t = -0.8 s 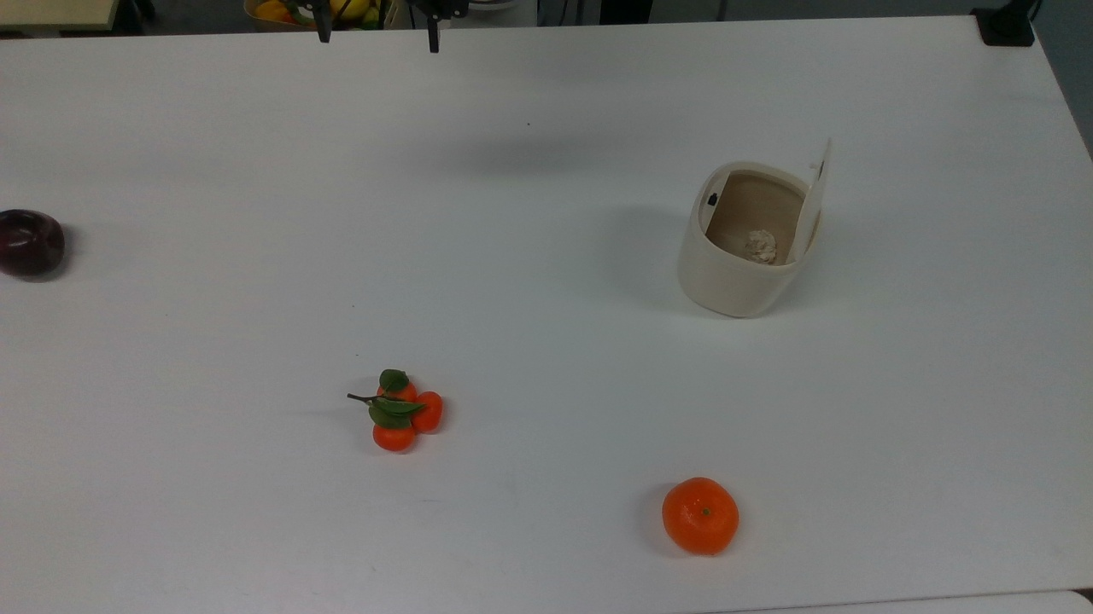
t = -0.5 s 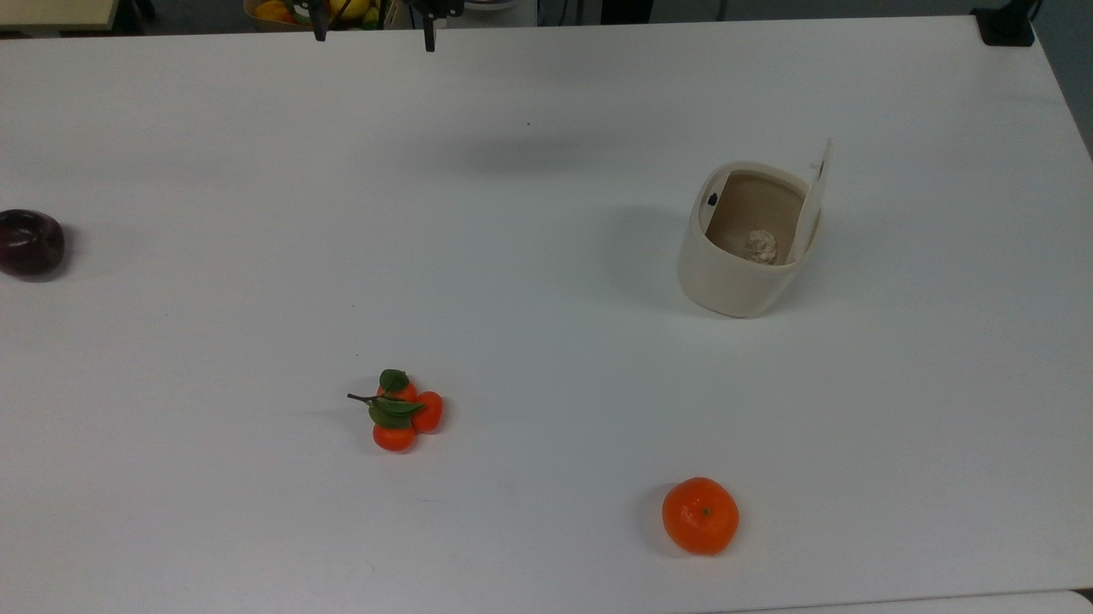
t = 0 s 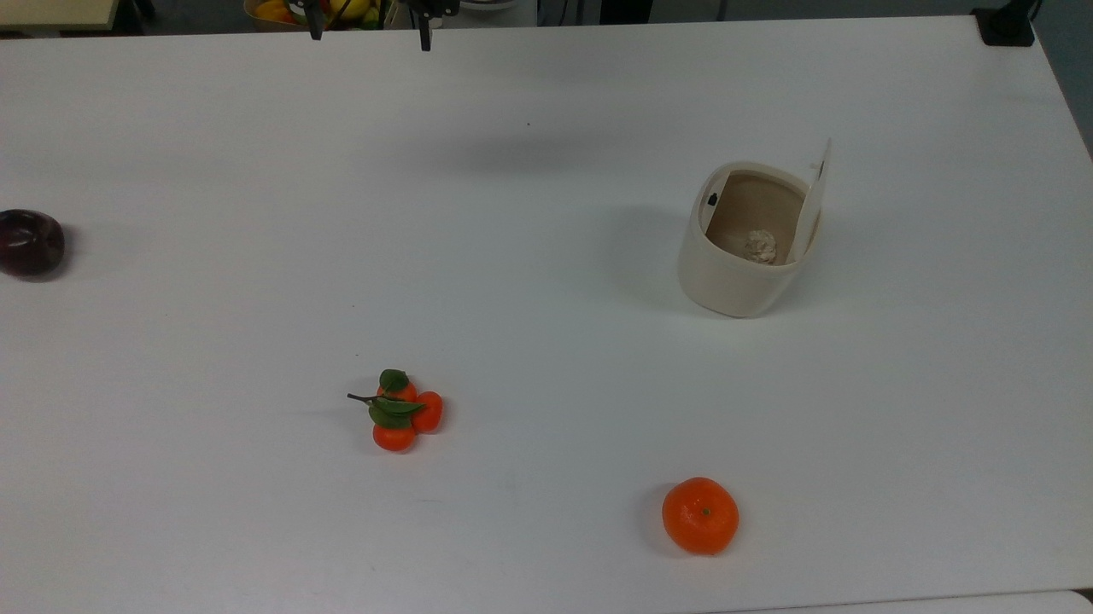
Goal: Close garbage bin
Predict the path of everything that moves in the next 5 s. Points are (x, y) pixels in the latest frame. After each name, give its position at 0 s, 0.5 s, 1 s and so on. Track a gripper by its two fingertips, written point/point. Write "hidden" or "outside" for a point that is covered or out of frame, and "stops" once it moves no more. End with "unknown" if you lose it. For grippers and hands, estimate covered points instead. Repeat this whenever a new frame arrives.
gripper: (321, 34)/(419, 45) (351, 48)/(392, 52) (377, 52)/(378, 52) (509, 99)/(510, 99) (707, 158)/(708, 158) (840, 177)/(841, 177) (868, 171)/(869, 171) (817, 187)/(817, 186) (756, 199)/(756, 198) (735, 204)/(736, 203) (733, 208)/(733, 208)

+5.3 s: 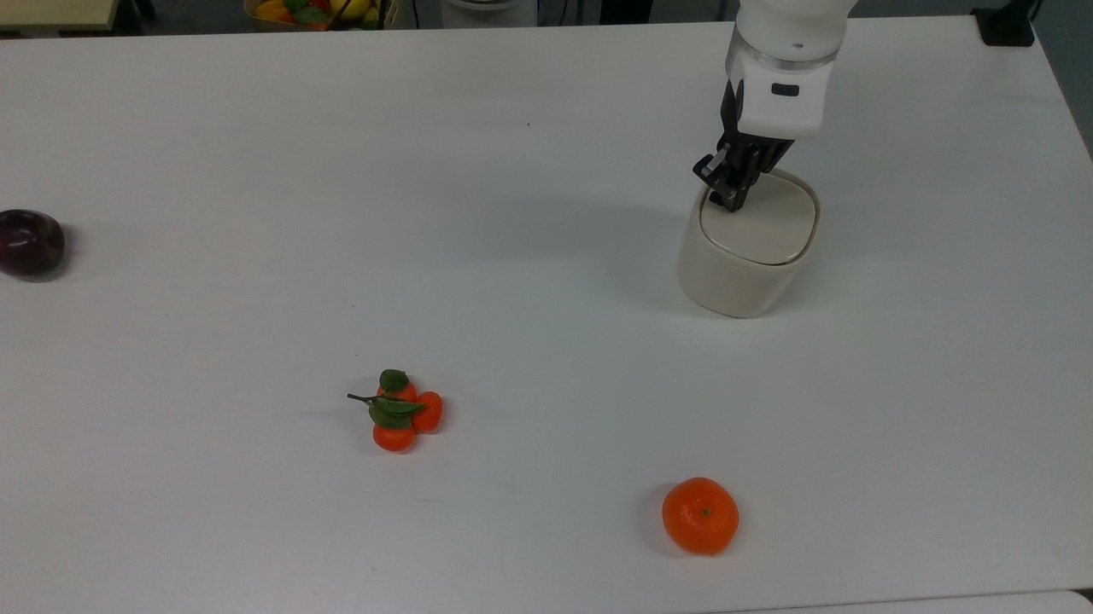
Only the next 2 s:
gripper: (733, 208)/(733, 208) (683, 197)/(684, 197) (525, 122)/(526, 122) (401, 46)/(405, 46) (345, 36)/(420, 45)

